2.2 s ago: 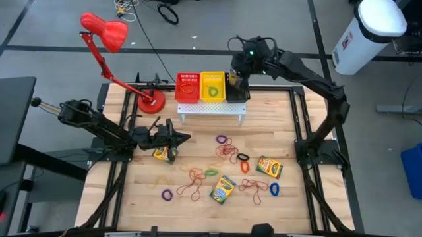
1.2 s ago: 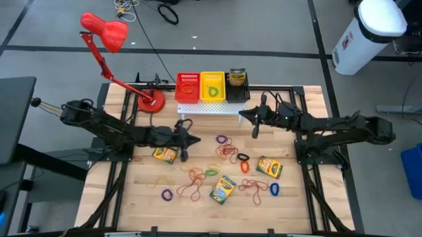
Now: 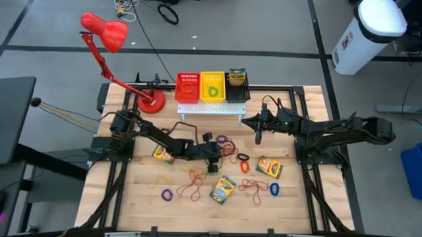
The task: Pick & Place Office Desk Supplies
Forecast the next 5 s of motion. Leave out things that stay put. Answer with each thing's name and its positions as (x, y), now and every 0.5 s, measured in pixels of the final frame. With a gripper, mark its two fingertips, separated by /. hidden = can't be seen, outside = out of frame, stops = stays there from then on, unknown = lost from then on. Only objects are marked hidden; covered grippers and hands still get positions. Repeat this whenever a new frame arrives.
red rubber band: (226, 150) (226, 150) (226, 150) (226, 150) (225, 149) (222, 147) (217, 146) (215, 147) (202, 123) (190, 94) (188, 86)
robot's left gripper: (223, 149)/(224, 155) (223, 149)/(224, 155) (224, 149)/(224, 154) (224, 151)/(224, 153) (225, 149)/(225, 149) (220, 145)/(220, 145) (215, 141)/(215, 141) (214, 142)/(214, 142) (202, 120)/(202, 120) (189, 79)/(189, 79) (190, 82)/(190, 83)

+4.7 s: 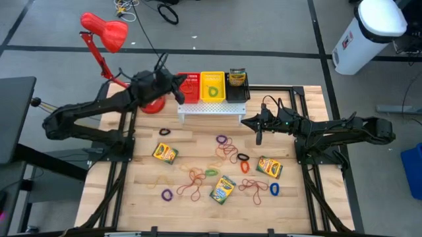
robot's left gripper: (188, 77)/(188, 77) (191, 84)/(192, 85) (189, 86)/(190, 88) (195, 128)/(195, 128) (197, 138)/(197, 138) (199, 138)/(199, 138) (193, 137)/(193, 137) stops
robot's right gripper: (241, 122)/(241, 121) (241, 122)/(241, 121) (241, 122)/(241, 121) (241, 122)/(241, 121) (241, 122)/(241, 122) (241, 126)/(241, 126) (243, 132)/(243, 131) (245, 148)/(247, 142) (242, 157)/(243, 151) (242, 156)/(242, 155) (230, 140)/(230, 140)

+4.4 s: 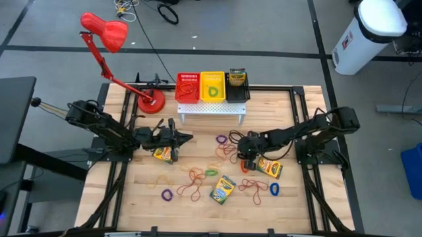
black hair tie: (243, 157) hidden hidden hidden hidden (214, 86) stops
robot's left gripper: (193, 137)/(193, 137) (193, 137)/(193, 137) (193, 137)/(193, 137) (193, 137)/(193, 137) (193, 137)/(193, 137) (193, 137)/(193, 137) (199, 139)/(199, 139) (204, 148)/(204, 149) (203, 162)/(203, 162) (195, 171)/(195, 176) (192, 174)/(191, 178)
robot's right gripper: (242, 156)/(242, 154) (235, 147)/(235, 146) (216, 101)/(216, 100) (215, 85)/(215, 84) (212, 86)/(214, 81) (224, 102)/(224, 102) (240, 125)/(241, 125) (241, 121)/(242, 120) stops

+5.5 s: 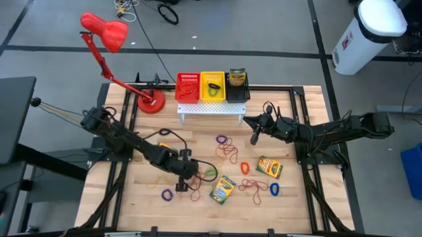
red rubber band: (197, 173) hidden hidden hidden hidden hidden (187, 91) stops
robot's left gripper: (194, 174)/(194, 174) (195, 128)/(196, 128) (190, 87)/(190, 88) (189, 87)/(190, 89) (188, 88)/(190, 91) (185, 85)/(189, 91) (200, 108)/(200, 109) (199, 133)/(199, 134) stops

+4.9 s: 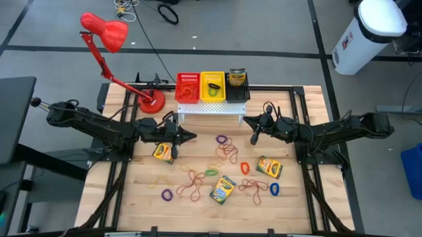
orange hair tie: (245, 168) (245, 168) (245, 168) (245, 168) (245, 168) (244, 168) (244, 169) (243, 168) (243, 167) (240, 166) (235, 165)
robot's right gripper: (243, 118)/(244, 117) (240, 128)/(240, 127) (240, 147)/(239, 146) (236, 152)/(236, 150) (230, 152)/(230, 151) (235, 159)/(236, 154) (242, 165)/(243, 159) (242, 164)/(243, 160) (243, 163)/(244, 160) (240, 159)/(240, 158) (235, 159)/(235, 159)

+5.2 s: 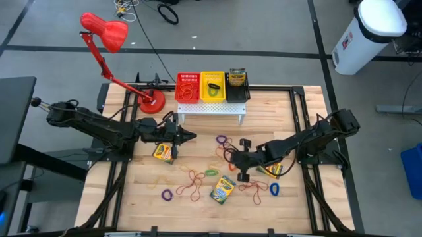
orange hair tie: (233, 165) (222, 136) (215, 104) (211, 86) stops
robot's left gripper: (197, 135)/(197, 136) (197, 135)/(197, 136) (197, 135)/(197, 136) (197, 135)/(197, 136) (197, 135)/(197, 136) (197, 135)/(197, 136) (197, 135)/(197, 136) (197, 134)/(197, 134) (200, 134)/(200, 135) (199, 166)/(199, 168) (192, 167)/(192, 173)
robot's right gripper: (232, 162)/(232, 161) (225, 135)/(226, 135) (217, 83)/(218, 82) (213, 82)/(213, 81) (211, 85)/(214, 81) (221, 88)/(222, 88) (237, 124)/(237, 124) (241, 137)/(241, 137) stops

